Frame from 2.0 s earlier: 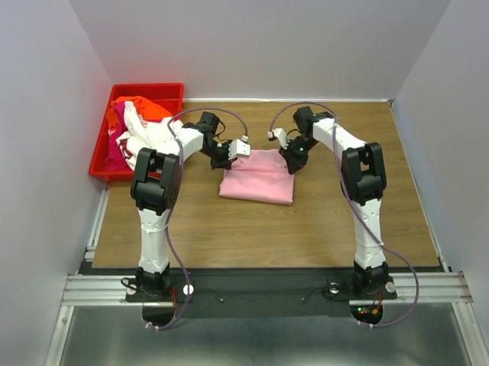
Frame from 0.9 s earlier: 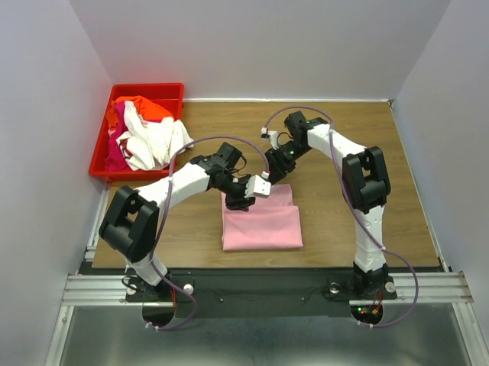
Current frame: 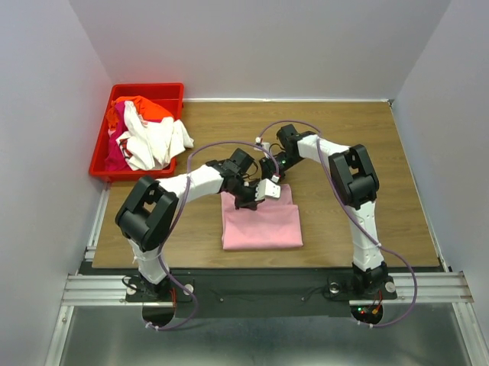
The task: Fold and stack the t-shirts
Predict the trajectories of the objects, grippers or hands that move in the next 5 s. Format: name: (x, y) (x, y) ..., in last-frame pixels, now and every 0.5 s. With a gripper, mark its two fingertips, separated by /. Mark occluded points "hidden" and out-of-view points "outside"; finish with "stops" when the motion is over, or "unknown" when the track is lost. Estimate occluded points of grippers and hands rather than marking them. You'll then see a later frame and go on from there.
pink folded t-shirt: (261, 218) (259, 213) (257, 209) (257, 208) (257, 208) (257, 208) (253, 205) (254, 197) (254, 196) (254, 195) (250, 186)
robot's left gripper: (257, 209)/(257, 209) (254, 189)/(254, 189) (251, 184)/(251, 184) (246, 176)/(246, 184) (237, 166)/(240, 176) (230, 175)/(234, 184) (226, 182)/(226, 182) (226, 174)/(227, 176) (226, 158)/(231, 165) (236, 203)/(239, 205) (227, 187)/(230, 189)
robot's right gripper: (261, 193)/(262, 193) (261, 197)/(262, 197) (261, 197)/(262, 197) (269, 171)/(276, 166) (283, 163)/(290, 159) (280, 181)/(286, 177) (283, 181)/(283, 181) (284, 176)/(284, 176) (277, 157)/(286, 153) (271, 211)/(275, 211) (271, 194)/(274, 193)

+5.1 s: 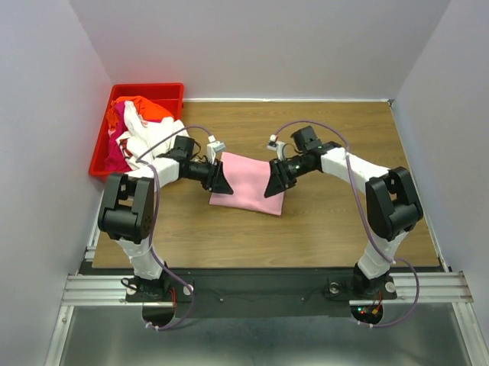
pink folded t-shirt: (248, 184) (246, 183) (246, 184) (246, 184) (251, 180) (264, 172) (266, 171) (300, 162) (341, 154) (361, 144) (366, 141)
robot's left gripper: (231, 190)/(233, 192) (229, 204)/(230, 204) (229, 191)/(231, 191) (223, 154)/(226, 154) (219, 158)/(221, 157) (201, 113)/(220, 121) (177, 121)/(201, 127) (176, 126)/(200, 132) (179, 128)/(202, 135) stops
robot's right gripper: (264, 196)/(268, 195) (261, 218)/(264, 218) (271, 205)/(274, 204) (264, 168)/(268, 167) (275, 160)/(280, 159) (279, 137)/(297, 132) (247, 186)/(265, 175) (274, 181)/(292, 172) (325, 173)/(343, 163) (349, 160)/(366, 149) (353, 160)/(371, 149)

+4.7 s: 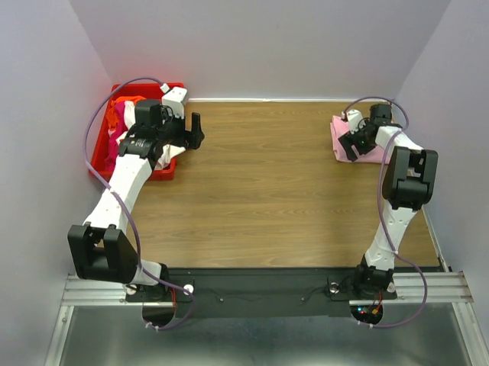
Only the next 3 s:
pink folded t-shirt: (366, 140) (366, 142) (367, 140) (369, 129) (368, 124) stops
robot's right gripper: (351, 159)/(368, 147) (353, 153)/(374, 144) (352, 153)/(373, 150) (356, 139)/(376, 137) (355, 135)/(376, 133) (354, 127)/(375, 126) (364, 107)/(390, 104)

